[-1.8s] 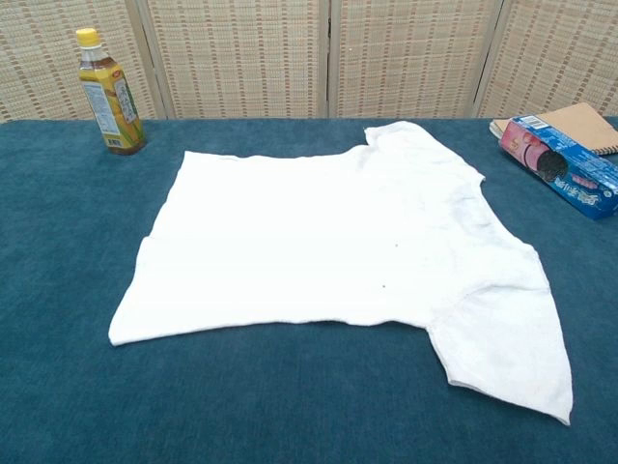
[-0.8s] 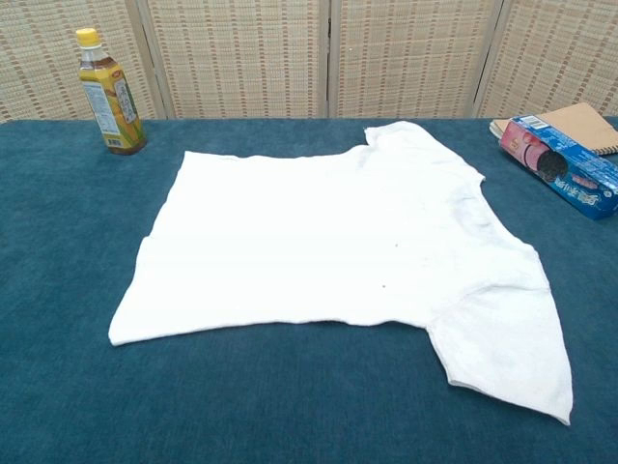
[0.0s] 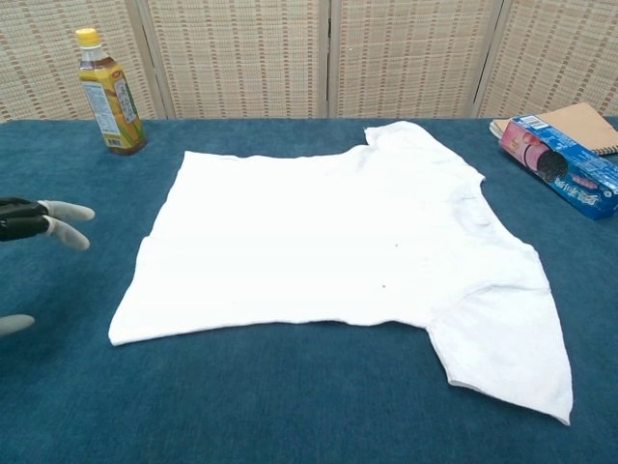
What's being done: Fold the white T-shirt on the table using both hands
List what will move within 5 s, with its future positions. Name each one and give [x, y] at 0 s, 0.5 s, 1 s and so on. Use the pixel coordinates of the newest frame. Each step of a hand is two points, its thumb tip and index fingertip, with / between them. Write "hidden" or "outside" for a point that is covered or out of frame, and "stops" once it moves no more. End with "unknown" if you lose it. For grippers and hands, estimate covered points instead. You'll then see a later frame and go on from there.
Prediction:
left robot hand: [32, 320]/[87, 246] [98, 345]/[147, 275] [122, 351]/[167, 283] [125, 339]/[164, 277] [128, 323]/[160, 278] [134, 304]/[154, 288] [138, 290]/[152, 289] [134, 288]/[147, 288] stops
right robot hand: outside outside outside outside outside outside [616, 266]/[606, 210] [584, 287]/[543, 235] [562, 305]/[511, 256] [558, 307]/[508, 259] [548, 298]/[500, 255]

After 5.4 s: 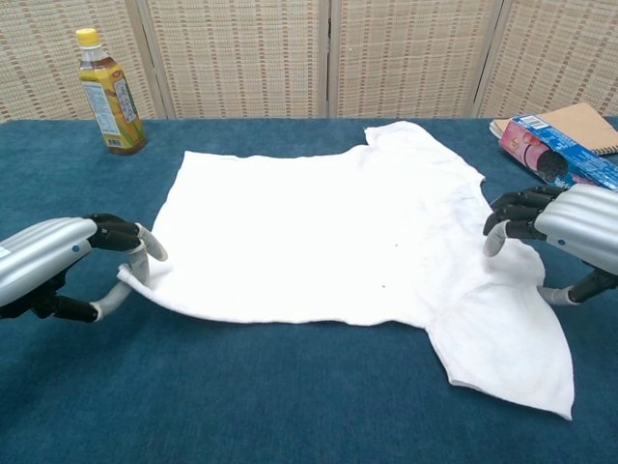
white T-shirt: [353, 244] [354, 243] [354, 241] [342, 241] [335, 276] [338, 313] [333, 333] [328, 318] [309, 309] [309, 299] [310, 288]
left robot hand: [129, 283]/[143, 284] [121, 277]/[138, 279] [108, 265]/[124, 264] [41, 236]/[58, 235] [0, 263]/[3, 259] [0, 300]/[0, 293] outside outside [4, 275]/[22, 277] [57, 246]/[76, 251] [101, 226]/[118, 231]
right robot hand: [533, 291]/[489, 253] [530, 281]/[522, 276] [538, 278]/[532, 273] [552, 264]/[543, 254] [589, 281]/[579, 270] [616, 302]/[616, 289] outside [616, 311]/[616, 301] [584, 268]/[575, 258] [549, 244]/[541, 234] [523, 221]/[516, 213]

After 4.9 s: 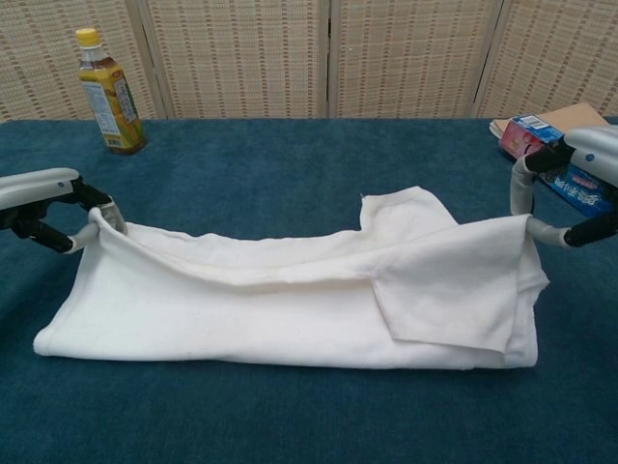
white T-shirt: [311, 290] [307, 283] [303, 278] [299, 275] stops
left robot hand: [97, 227]/[115, 233] [107, 221]/[123, 225] [110, 215]/[126, 219] [107, 213]/[122, 217] [105, 212]/[122, 213] [101, 206]/[123, 183] [85, 200]/[101, 142] [43, 203]/[65, 135] [18, 224]/[49, 149] [19, 228]/[51, 151] [16, 225]/[47, 148]
right robot hand: [527, 223]/[520, 215] [512, 213]/[506, 206] [502, 205]/[497, 198] [497, 207]/[492, 199] [497, 223]/[493, 214] [492, 234]/[476, 198] [486, 252]/[452, 175] [480, 287]/[468, 262] [471, 311]/[460, 279] [469, 307]/[460, 281] [458, 287]/[456, 274]

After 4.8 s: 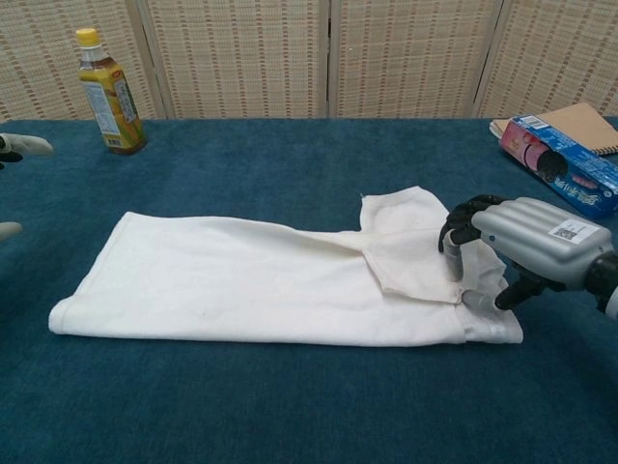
left robot hand: [20, 227]/[51, 151] [11, 221]/[41, 144] [0, 211]/[26, 133] [0, 212]/[12, 133] [0, 210]/[9, 132] [0, 208]/[9, 129] [0, 219]/[22, 152] [7, 237]/[56, 181] [46, 260]/[102, 204] [68, 276]/[123, 222] [82, 279]/[135, 226]
right robot hand: [463, 297]/[457, 279] [451, 274]/[454, 266] [443, 189]/[446, 183] [434, 178]/[436, 171] [428, 182]/[416, 126] [434, 156]/[415, 82] [509, 130]/[482, 55] [605, 131]/[567, 51] [616, 162]/[599, 79] outside outside

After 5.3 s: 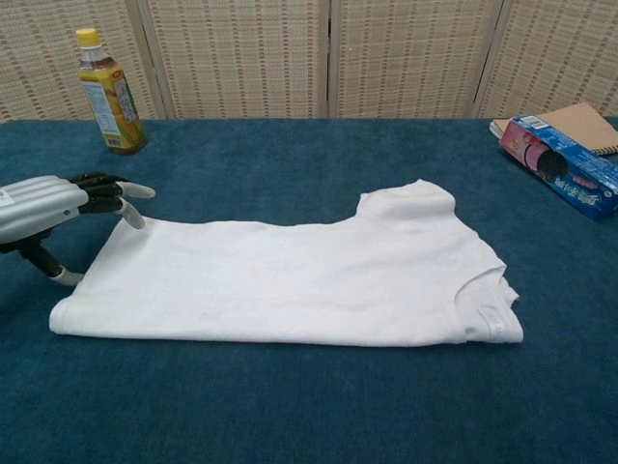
white T-shirt: [298, 275] [299, 275] [300, 275] [295, 273] [286, 271] [202, 266] [156, 266] [189, 268] [219, 269] [234, 268] [240, 269]
left robot hand: [91, 279]/[142, 227] [101, 275]/[140, 245] [110, 264]/[137, 252] [100, 251]/[124, 244] [79, 238]/[104, 230] [10, 213]/[30, 207] [0, 208]/[0, 196] [64, 203]/[84, 201] [162, 210]/[182, 209] [228, 224]/[246, 221] [270, 234]/[285, 228]

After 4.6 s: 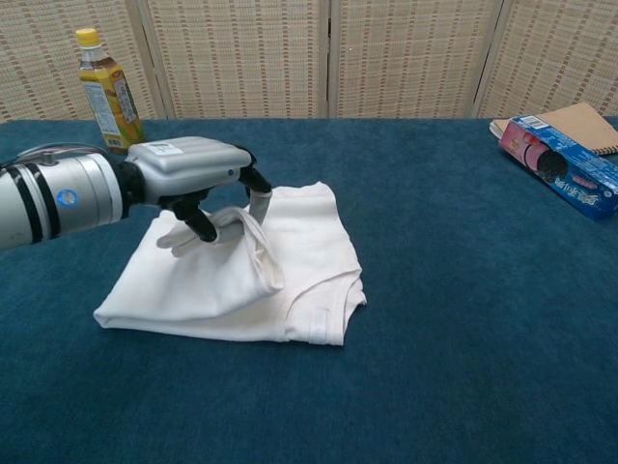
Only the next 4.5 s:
left robot hand: [238, 228]/[256, 224] [278, 235]/[293, 229] [296, 254]/[308, 247] [302, 254]/[334, 217] [303, 251]/[352, 187] [300, 245]/[358, 167] [306, 244]/[367, 159] [290, 229]/[341, 142] [220, 205]/[257, 117] [73, 192]/[93, 104]

